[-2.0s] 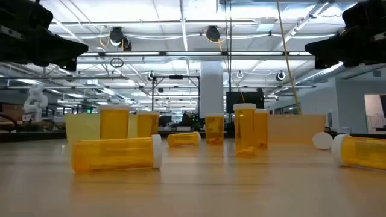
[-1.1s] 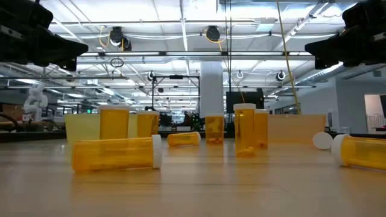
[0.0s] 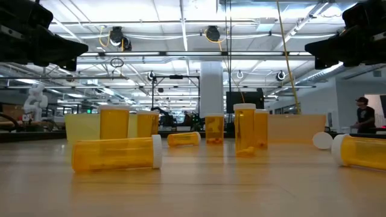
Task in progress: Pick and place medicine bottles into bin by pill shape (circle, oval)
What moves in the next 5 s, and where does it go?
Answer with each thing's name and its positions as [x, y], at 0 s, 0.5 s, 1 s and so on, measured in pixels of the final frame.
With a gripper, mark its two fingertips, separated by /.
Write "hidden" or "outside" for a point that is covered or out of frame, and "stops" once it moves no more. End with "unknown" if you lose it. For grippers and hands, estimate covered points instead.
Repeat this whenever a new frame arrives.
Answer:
robot's left gripper: [86, 49]/[86, 48] [86, 49]/[86, 48] [86, 49]/[86, 48] [86, 49]/[86, 48] [86, 49]/[86, 48] [86, 49]/[86, 48] [89, 45]/[89, 45] outside outside outside [146, 10]/[146, 9]
robot's right gripper: [309, 55]/[309, 55] [309, 55]/[309, 55] [309, 55]/[309, 55] [308, 48]/[308, 48] outside outside outside outside [280, 24]/[280, 24] [298, 46]/[298, 46] [319, 72]/[313, 76]

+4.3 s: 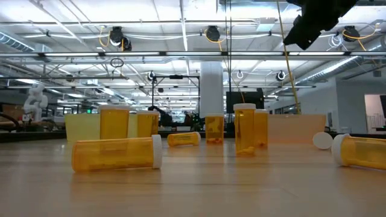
amber pill bottle with white cap: [323, 140] [323, 140] [323, 140] [322, 140] [321, 141] [319, 141] [318, 141] [312, 118] [296, 63] [272, 6] [265, 4]
robot's left gripper: outside [145, 10]/[145, 8] [146, 10]/[145, 9] [146, 10]/[145, 9] [146, 10]/[145, 9] [146, 10]/[145, 9] [146, 10]/[145, 9] [146, 10]/[145, 9] [146, 9]/[146, 8] outside outside
robot's right gripper: [286, 40]/[286, 40] [312, 54]/[311, 56] [327, 94]/[310, 98] [329, 115]/[308, 115] [339, 133]/[315, 131] [338, 140]/[320, 138] [335, 140]/[323, 138] [331, 128]/[321, 127] [313, 74]/[303, 77] [278, 12]/[270, 20] outside

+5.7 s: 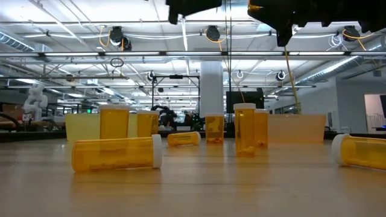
amber pill bottle with white cap: [256, 1] [255, 2] [254, 2] [254, 3] [253, 4] [253, 3] [251, 4] [248, 14] [245, 32] [242, 43] [241, 46]
robot's left gripper: [224, 1]/outside outside [250, 6]/outside [252, 7]/outside [253, 6]/outside [254, 5]/outside [254, 6]/outside [250, 22]/[253, 15] [243, 44]/[247, 39] [240, 53]/[243, 49] [238, 56]/[241, 53]
robot's right gripper: [252, 3]/[250, 12] [250, 3]/[248, 12] [249, 4]/[248, 13] [249, 4]/[248, 13] [249, 5]/[248, 13] [250, 5]/[248, 14] [253, 6]/[248, 30] [280, 36]/[276, 55] [277, 12]/[272, 26] [256, 32]/[249, 43] [248, 30]/[243, 41]

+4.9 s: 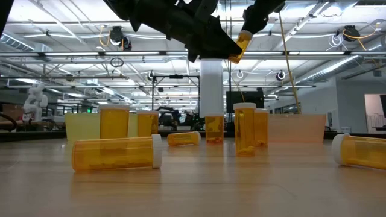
amber pill bottle with white cap: [241, 46] [241, 46] [241, 46] [242, 44] [242, 43] [242, 48] [242, 55] [251, 70] [263, 99] hidden hidden
robot's left gripper: [238, 56]/[241, 53] [238, 56]/[241, 52] [238, 56]/[242, 52] [240, 53]/[243, 49] [240, 53]/[243, 49] [239, 55]/[245, 47] [221, 80]/[229, 75] [203, 71]/[207, 68] [203, 69]/[207, 67] stops
robot's right gripper: [248, 30]/[242, 42] [247, 32]/[243, 39] [248, 32]/[245, 37] [248, 32]/[244, 39] [248, 33]/[245, 39] [250, 34]/[246, 39] [247, 44]/[245, 48] [251, 66]/[252, 67] [266, 94]/[268, 94] [274, 114]/[275, 114] [275, 121]/[276, 120]

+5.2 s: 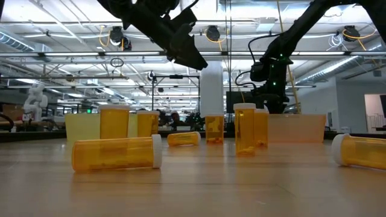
amber pill bottle with white cap: [184, 139] [184, 139] [184, 139] [184, 139] [184, 139] [184, 139] [184, 139] [184, 139] [185, 139] [192, 107] [203, 50]
robot's left gripper: [203, 68]/[207, 66] [203, 69]/[207, 67] [201, 65]/[204, 62] [183, 67]/[189, 64] [182, 103]/[186, 107] [179, 134]/[183, 139] [178, 138]/[182, 144] [178, 139]/[181, 143] [179, 143]/[181, 146] [188, 109]/[190, 110] [201, 57]/[203, 56]
robot's right gripper: [275, 121]/[277, 120] [273, 111]/[277, 111] [262, 70]/[267, 73] [273, 63]/[275, 68] [274, 59]/[275, 65] [275, 60]/[275, 65] [275, 60]/[275, 65] [275, 60]/[275, 65] [275, 60]/[275, 65] [274, 61]/[274, 65] [257, 47]/[256, 55]

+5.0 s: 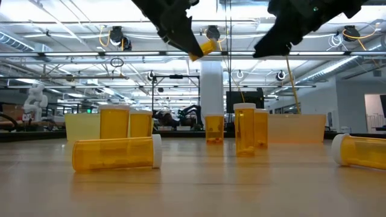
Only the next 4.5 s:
amber pill bottle with white cap: [203, 50] [207, 53] [210, 59] [211, 61] [213, 62] [217, 66] [229, 79] [244, 95] hidden hidden
robot's left gripper: [201, 57]/[203, 56] [204, 58]/[205, 57] [207, 68]/[208, 68] [207, 68]/[209, 67] [207, 67]/[209, 67] [195, 77]/[198, 78] [188, 83]/[192, 84] [191, 81]/[195, 82] [192, 80]/[196, 81] [198, 77]/[201, 77]
robot's right gripper: [257, 47]/[256, 55] [231, 34]/[230, 43] [221, 49]/[221, 57] [221, 51]/[221, 56] [221, 51]/[221, 55] [225, 57]/[224, 61] [240, 62]/[240, 65] [247, 80]/[248, 81] [258, 112]/[259, 112] [259, 118]/[260, 117]

